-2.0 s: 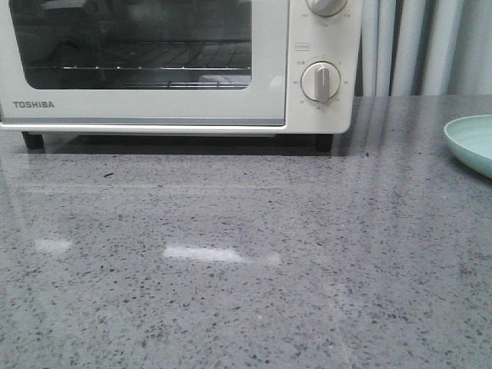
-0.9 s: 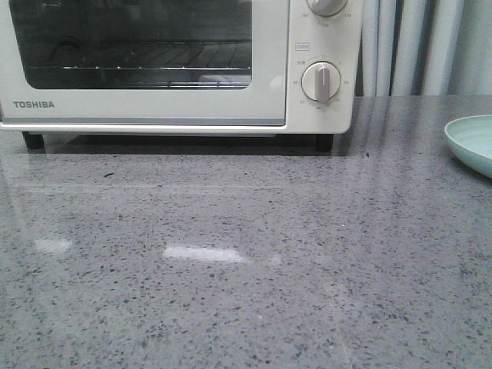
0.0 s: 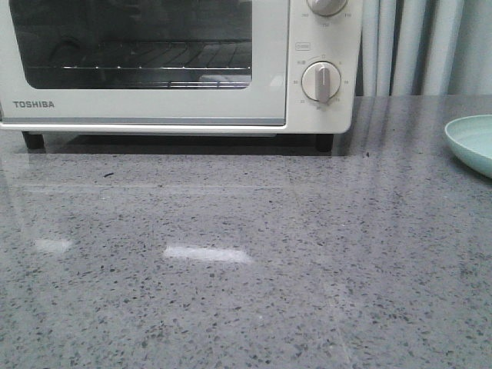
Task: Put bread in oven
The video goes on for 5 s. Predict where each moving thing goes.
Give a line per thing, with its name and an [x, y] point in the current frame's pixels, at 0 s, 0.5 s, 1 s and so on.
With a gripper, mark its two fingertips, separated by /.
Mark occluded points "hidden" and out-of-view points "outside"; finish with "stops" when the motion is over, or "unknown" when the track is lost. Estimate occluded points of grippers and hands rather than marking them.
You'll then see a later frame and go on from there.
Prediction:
oven door with glass window: [141, 52] [141, 52] [141, 52] [141, 52] [141, 52] [132, 60] [129, 160] stops

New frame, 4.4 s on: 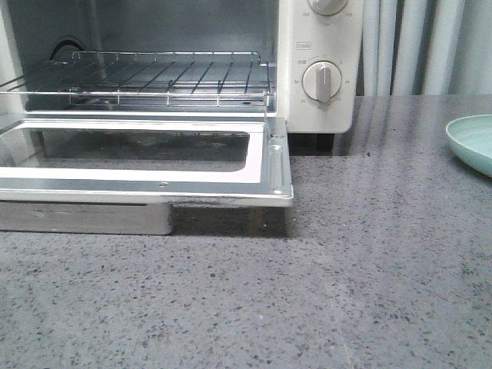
golden croissant bread: hidden hidden hidden hidden [461, 27] [298, 42] [184, 34] [156, 42] [145, 44] [142, 49] [152, 59]
black robot gripper: outside outside outside outside outside [361, 57]/[323, 37] [241, 49]/[206, 32] [208, 57]/[174, 37] [191, 57]/[157, 39] [182, 60]/[148, 43] [188, 29]/[149, 41]

